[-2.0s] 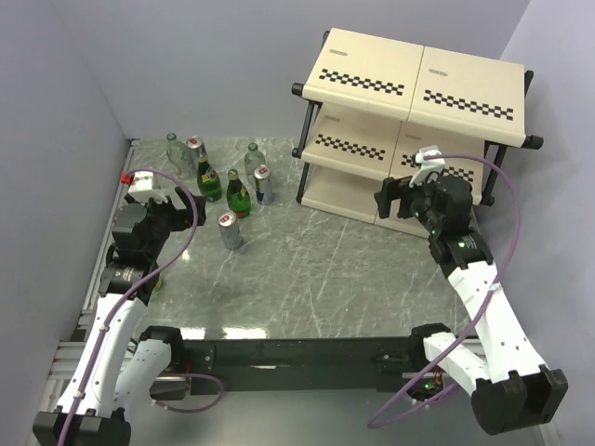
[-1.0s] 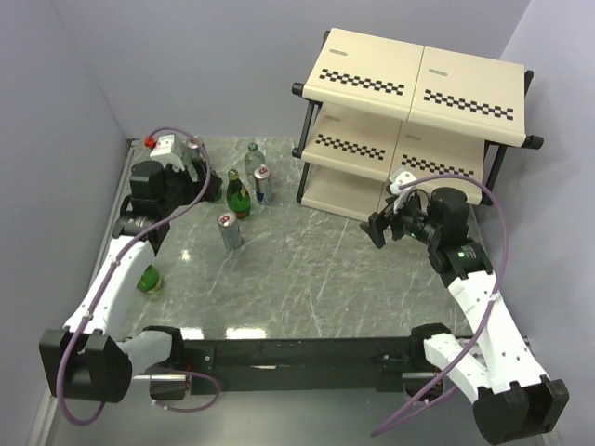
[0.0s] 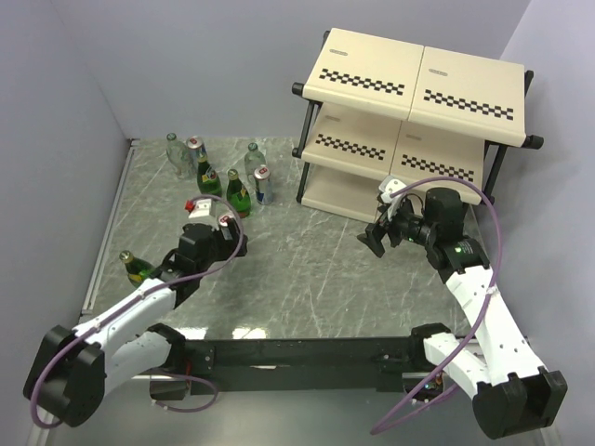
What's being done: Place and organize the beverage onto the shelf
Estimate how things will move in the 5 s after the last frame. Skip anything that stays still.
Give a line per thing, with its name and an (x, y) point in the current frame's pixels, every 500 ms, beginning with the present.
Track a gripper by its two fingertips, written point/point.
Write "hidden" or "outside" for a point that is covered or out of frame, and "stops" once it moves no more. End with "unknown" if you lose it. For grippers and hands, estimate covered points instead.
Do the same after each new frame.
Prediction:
silver can: (230, 230) (230, 230) (230, 230) (230, 230) (230, 230) (238, 231) (267, 234) hidden hidden hidden hidden
robot's left gripper: (217, 240)/(245, 237) (219, 240)/(245, 238) (221, 237)/(245, 235) (221, 232)/(245, 230) (222, 231)/(245, 229) (232, 232)/(249, 233) (275, 220)/(289, 230) (310, 203)/(322, 213) (321, 192)/(333, 201) (321, 182)/(335, 191) (322, 178)/(335, 186)
robot's right gripper: (358, 236)/(377, 210) (358, 236)/(377, 210) (360, 235)/(379, 209) (362, 236)/(382, 209) (366, 235)/(385, 209) (368, 236)/(387, 209) (369, 235)/(388, 209) (373, 233)/(394, 207) stops

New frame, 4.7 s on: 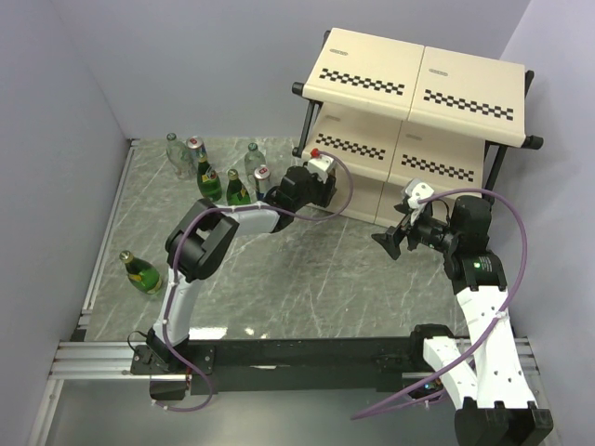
robot's left gripper: (321, 181)/(335, 189) (321, 177)/(335, 185) (321, 175)/(335, 183) (321, 175)/(335, 182) (321, 175)/(336, 183) (319, 174)/(336, 183) (319, 175)/(336, 184) (305, 190)/(327, 202) (290, 190)/(313, 205) (209, 199)/(244, 209) (168, 214)/(207, 216)
robot's right gripper: (373, 234)/(394, 207) (373, 233)/(394, 207) (373, 233)/(394, 207) (373, 233)/(395, 207) (374, 233)/(395, 207) (374, 233)/(396, 207) (375, 233)/(396, 207) (375, 233)/(396, 206) (370, 238)/(389, 209) (312, 227)/(322, 197) (255, 181)/(272, 164)

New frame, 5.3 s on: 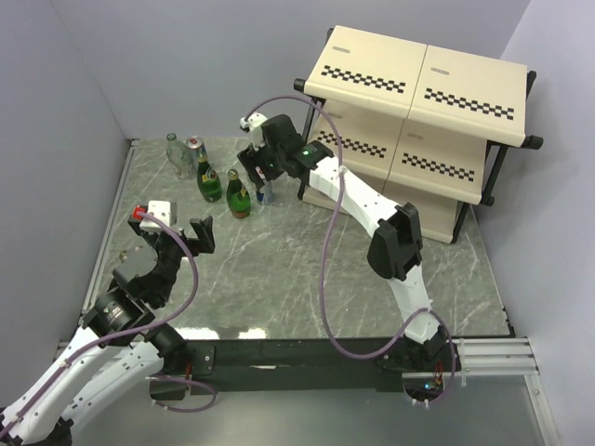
blue and silver can: (263, 185) (263, 185) (263, 185) (263, 185) (277, 198) (296, 225) (335, 234) (351, 239) stops
robot's left gripper: (172, 214)/(210, 216) (172, 213)/(210, 216) (173, 213)/(212, 216) (173, 213)/(211, 216) (180, 214)/(217, 220) (222, 217)/(250, 237) (284, 229)/(303, 252) (324, 230)/(341, 259) (337, 224)/(356, 251) (341, 222)/(360, 248) (345, 222)/(363, 246)
robot's right gripper: (251, 180)/(270, 164) (249, 181)/(270, 165) (250, 181)/(269, 167) (255, 180)/(268, 170) (267, 193)/(280, 182) (288, 224)/(299, 209) (340, 233)/(353, 219) (346, 234)/(360, 221) stops

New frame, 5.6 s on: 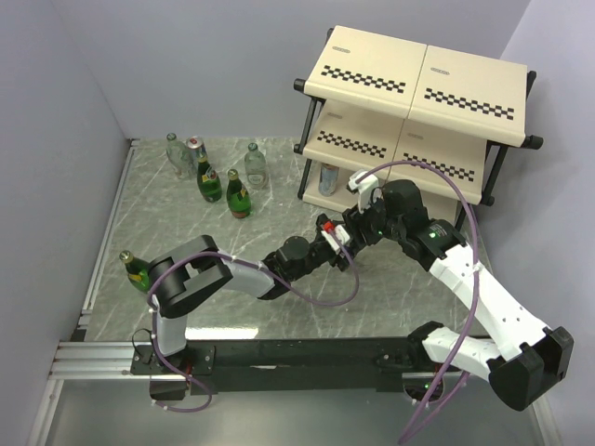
blue and silver can: (347, 237) hidden hidden hidden (348, 226) (350, 205) (353, 197) (355, 191) (354, 188) (352, 185) hidden
robot's left gripper: (345, 223)/(363, 246) (347, 223)/(363, 245) (350, 226)/(362, 242) (349, 228)/(360, 243) (343, 228)/(355, 241) (349, 207)/(362, 217) (351, 201)/(364, 210) (357, 191)/(370, 199) (352, 187)/(366, 193) (345, 185)/(360, 189) (347, 179)/(363, 182)
robot's right gripper: (345, 233)/(359, 220) (346, 231)/(361, 219) (346, 229)/(361, 216) (345, 228)/(370, 207) (361, 219)/(389, 200) (371, 217)/(401, 200) stops

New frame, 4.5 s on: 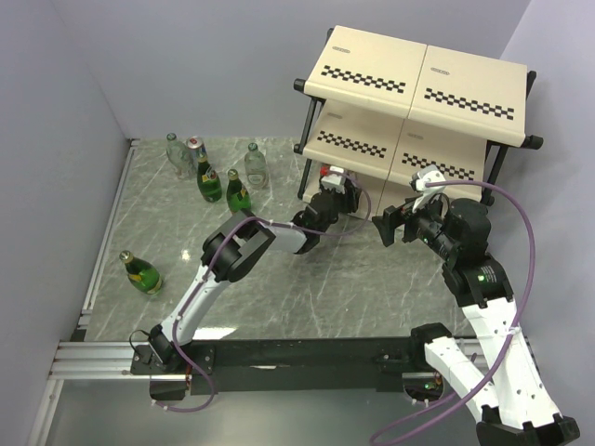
blue and silver can: (352, 185) hidden hidden hidden hidden hidden hidden (363, 174) (359, 174) (354, 175) (348, 175)
robot's left gripper: (345, 185)/(360, 189) (347, 179)/(363, 182) (347, 182)/(362, 184) (346, 185)/(362, 187) (344, 189)/(360, 191) (344, 189)/(360, 191) (342, 189)/(361, 191) (343, 189)/(362, 191) (345, 197)/(367, 205) (319, 201)/(343, 214) (266, 207)/(292, 223)
robot's right gripper: (374, 216)/(405, 200) (374, 216)/(405, 200) (374, 217)/(405, 200) (374, 217)/(405, 200) (374, 217)/(405, 200) (374, 217)/(405, 200) (374, 217)/(405, 200) (374, 217)/(405, 200) (374, 218)/(404, 200) (371, 230)/(396, 206) (364, 251)/(375, 226)

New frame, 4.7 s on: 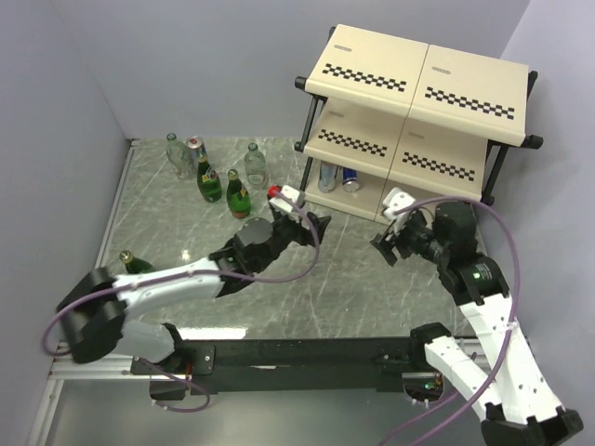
robot's left gripper: (305, 203)/(330, 217) (248, 212)/(276, 229) (230, 223)/(258, 240) stops
robot's right gripper: (370, 241)/(388, 217) (367, 244)/(375, 220) (357, 219)/(362, 196) (359, 214)/(363, 194) (347, 207)/(360, 191) (343, 212)/(358, 192) (341, 198)/(355, 182) (339, 198)/(352, 183) (339, 195)/(350, 181) (340, 192)/(350, 179) (344, 192)/(353, 181)

